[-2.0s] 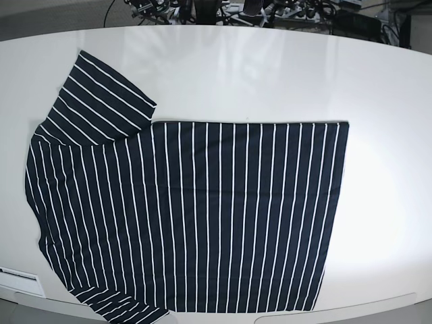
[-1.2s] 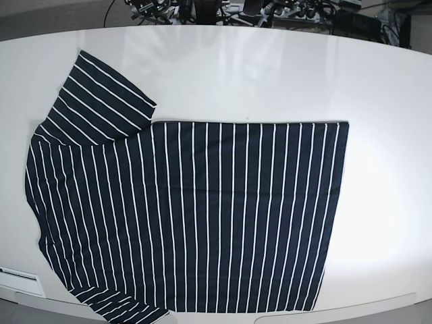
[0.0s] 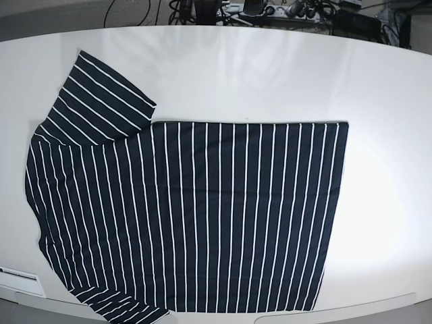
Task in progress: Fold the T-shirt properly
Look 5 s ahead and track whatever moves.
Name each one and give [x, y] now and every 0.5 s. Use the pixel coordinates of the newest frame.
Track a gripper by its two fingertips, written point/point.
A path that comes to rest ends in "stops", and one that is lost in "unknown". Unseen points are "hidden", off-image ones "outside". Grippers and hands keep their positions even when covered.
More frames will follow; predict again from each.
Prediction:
navy T-shirt with white stripes: [178, 206] [178, 206] [178, 206] [178, 206] [178, 206] [177, 206] [177, 206] [176, 207] [176, 208] [176, 209] [175, 192]
robot's left gripper: outside outside [333, 26]/[333, 25] [325, 83]/[325, 82] [365, 106]/[365, 88] [345, 102]/[347, 85] [321, 124]/[323, 108] [313, 132]/[313, 130] [313, 133]/[313, 131] [315, 133]/[315, 132] [323, 116]/[323, 114]
robot's right gripper: outside outside [68, 21]/[66, 22] [90, 70]/[89, 71] [102, 64]/[101, 65] [127, 49]/[125, 50] [112, 67]/[111, 68] [125, 64]/[107, 79] [119, 72]/[100, 86] [87, 95]/[86, 96] [63, 81]/[61, 82]

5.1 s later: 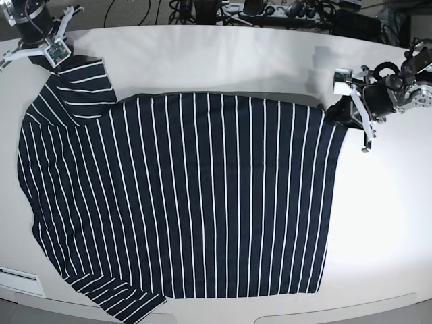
navy T-shirt with white stripes: [175, 188] [175, 156] [174, 167] [173, 178] [175, 183] [175, 185] [175, 187] stops
robot's left gripper: [324, 114]/[324, 112] [336, 63]/[337, 61] [335, 86]/[336, 85] [324, 135]/[324, 134] [322, 148]/[322, 147] [323, 159]/[323, 157] [319, 152]/[319, 151] [330, 161]/[329, 159] [314, 162]/[313, 161] [336, 187]/[330, 182] [308, 155]/[308, 154]
robot's right gripper: [62, 69]/[60, 71] [61, 31]/[59, 33] [52, 44]/[50, 46] [57, 124]/[55, 126] [50, 159]/[48, 161] [46, 156]/[44, 157] [64, 160]/[62, 161] [58, 180]/[57, 182] [59, 186]/[57, 187] [63, 195]/[47, 205] [76, 161]/[75, 161]

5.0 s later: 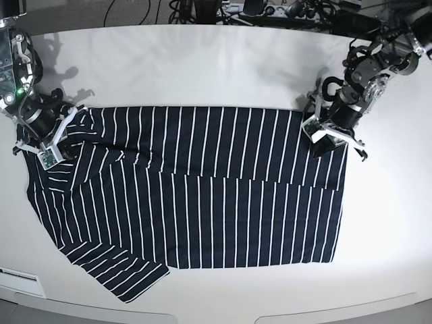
navy T-shirt with white stripes: [176, 189] [178, 185] [182, 171] [182, 150] [175, 132] [176, 127] [184, 128] [189, 128] stops
robot's left gripper: [308, 155]/[308, 154] [293, 146]/[293, 146] [308, 121]/[308, 120] [309, 97]/[309, 97] [308, 89]/[308, 88] [317, 64]/[317, 63] [335, 99]/[334, 96] [331, 109]/[331, 109] [382, 231]/[381, 231] [370, 215]/[357, 222] [327, 212]/[324, 215]
robot's right gripper: [76, 161]/[75, 161] [66, 139]/[65, 139] [69, 114]/[68, 114] [71, 83]/[70, 83] [61, 54]/[60, 55] [58, 53]/[57, 54] [52, 69]/[51, 70] [56, 107]/[55, 108] [59, 118]/[58, 119] [60, 120]/[59, 120] [61, 125]/[60, 125]

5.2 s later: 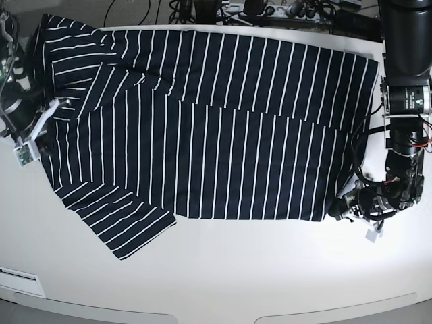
navy T-shirt with white stripes: [187, 127] [187, 127] [187, 127] [187, 127] [187, 127] [187, 127] [186, 129] [185, 127] [182, 121] [179, 111] [177, 104]
robot's left gripper: [327, 208]/[326, 209] [326, 205]/[326, 206] [325, 204]/[324, 204] [325, 203]/[324, 204] [324, 203]/[323, 203] [324, 203]/[323, 203] [327, 216]/[326, 216] [335, 231]/[334, 231] [367, 226]/[366, 227] [368, 192]/[368, 192] [361, 161]/[360, 161]
robot's right gripper: [55, 155]/[54, 156] [58, 210]/[46, 207] [85, 213]/[77, 208] [65, 227]/[54, 224] [72, 199]/[61, 195] [86, 212]/[81, 211] [79, 217]/[78, 217] [61, 203]/[60, 203] [44, 185]/[43, 185] [47, 159]/[45, 160] [47, 144]/[46, 145]

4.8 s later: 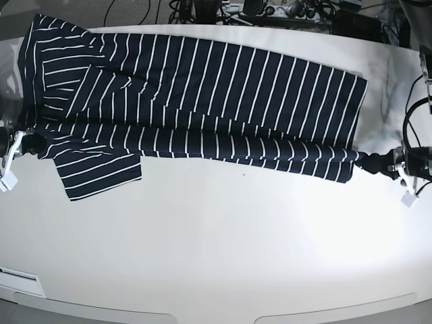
robot's left gripper: [362, 170]/[362, 170] [360, 160]/[360, 160] [367, 160]/[357, 164] [384, 210]/[374, 215] [319, 217]/[319, 218] [299, 207]/[298, 206] [325, 144]/[324, 144] [322, 134]/[322, 134] [321, 128]/[321, 128] stops
robot's right gripper: [47, 150]/[46, 150] [49, 136]/[48, 136] [56, 133]/[49, 136] [45, 148]/[38, 151] [41, 186]/[35, 189] [49, 178]/[41, 181] [49, 179]/[42, 182] [48, 186]/[41, 188] [64, 188]/[49, 189] [75, 176]/[64, 174] [85, 181]/[84, 181]

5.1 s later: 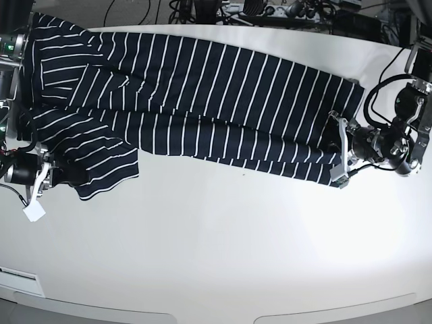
navy T-shirt with white stripes: [176, 105] [181, 102] [186, 99] [185, 99] [185, 99] [185, 100] [183, 104] [170, 119] stops
robot's left gripper: [321, 127]/[321, 127] [320, 125]/[320, 125] [319, 125]/[319, 124] [319, 124]/[318, 124] [319, 123]/[317, 120] [321, 132]/[312, 120] [343, 186]/[332, 176] [366, 199]/[354, 191] [394, 181]/[379, 177] [370, 146]/[357, 147] [352, 141]/[339, 143]
robot's right gripper: [88, 180]/[87, 180] [108, 120]/[107, 122] [108, 57]/[107, 59] [90, 51]/[88, 53] [120, 37]/[106, 66] [82, 100]/[81, 101] [91, 100]/[90, 100] [56, 130]/[55, 130] [73, 136]/[51, 140] stops

